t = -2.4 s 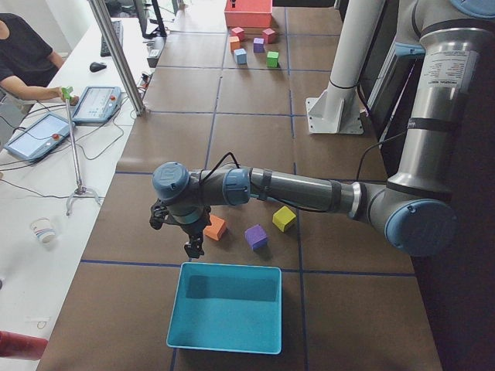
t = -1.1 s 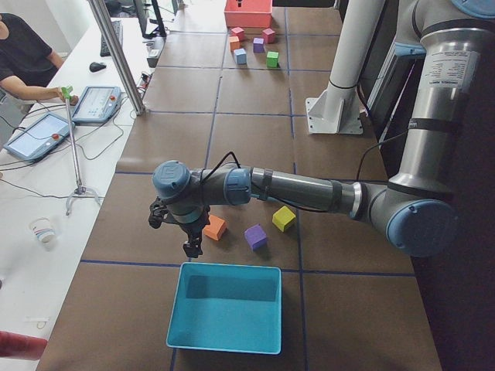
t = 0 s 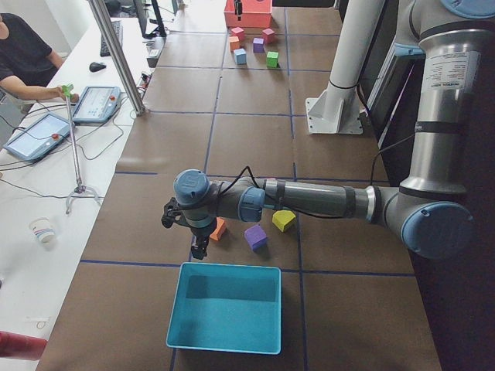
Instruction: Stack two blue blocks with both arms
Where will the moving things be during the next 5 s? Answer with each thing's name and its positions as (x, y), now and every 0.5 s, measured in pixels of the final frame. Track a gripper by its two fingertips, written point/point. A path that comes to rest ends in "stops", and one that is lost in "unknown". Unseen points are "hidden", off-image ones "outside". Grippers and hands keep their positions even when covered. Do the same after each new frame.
light blue block: (240, 56) (240, 56) (240, 56) (239, 57) (237, 59) (236, 60) (239, 82) (241, 102) (243, 106) stops
left gripper: (198, 260)/(202, 254) (199, 249)/(203, 245) (200, 248)/(203, 243) (200, 246)/(204, 241) (202, 243)/(205, 238) (203, 240)/(206, 235) (201, 236)/(205, 232) (200, 234)/(204, 230) (200, 232)/(205, 227) (201, 228)/(205, 223) (202, 219)/(206, 215)
right gripper: (239, 21)/(239, 17) (238, 34)/(238, 30) (239, 48)/(239, 44) (239, 55)/(239, 50) (237, 59)/(237, 54) (235, 63)/(236, 57) (237, 85)/(239, 79) (239, 105)/(241, 99) (241, 109)/(243, 103) (242, 109)/(244, 103) (242, 101)/(243, 96)

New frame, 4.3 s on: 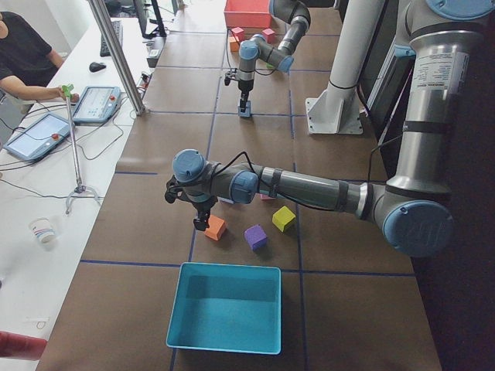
light blue block: (229, 192) (229, 192) (229, 192) (229, 192) (229, 192) (229, 190) (227, 182) (226, 174) (229, 143) (235, 121) (240, 103)
left gripper: (200, 230)/(205, 226) (201, 222)/(206, 218) (202, 214)/(207, 210) (209, 207)/(214, 201) (218, 200)/(223, 193) (221, 197)/(226, 189) (222, 189)/(226, 181) (222, 182)/(226, 173) (228, 148)/(231, 141) (234, 125)/(236, 119) (239, 107)/(241, 101)
right gripper: (242, 112)/(244, 106) (242, 104)/(243, 98) (241, 95)/(242, 91) (238, 84)/(239, 80) (234, 72)/(235, 68) (233, 69)/(234, 66) (232, 69)/(233, 65) (232, 68)/(233, 64) (229, 64)/(230, 60) (227, 58)/(228, 54) (225, 54)/(226, 50)

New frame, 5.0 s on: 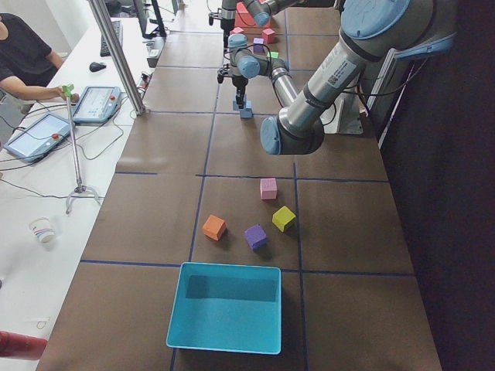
left gripper: (240, 106)/(241, 100) (242, 105)/(243, 99) (245, 105)/(245, 99) (247, 104)/(247, 98) (247, 105)/(247, 98) (246, 104)/(247, 96) (245, 97)/(245, 91) (228, 118)/(230, 112) (202, 159)/(207, 154) (181, 200)/(188, 195) (169, 235)/(177, 231)

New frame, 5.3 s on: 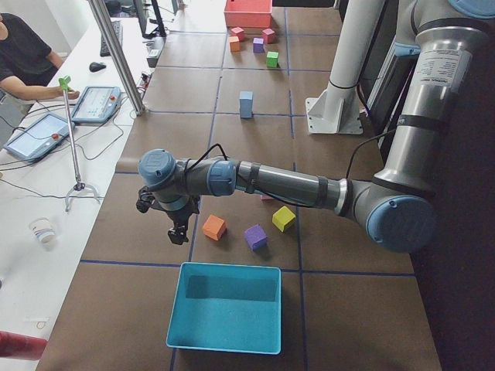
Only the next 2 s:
left gripper: (176, 244)/(184, 240) (182, 248)/(189, 244) (188, 251)/(194, 247) (194, 255)/(198, 250) (189, 265)/(193, 259)

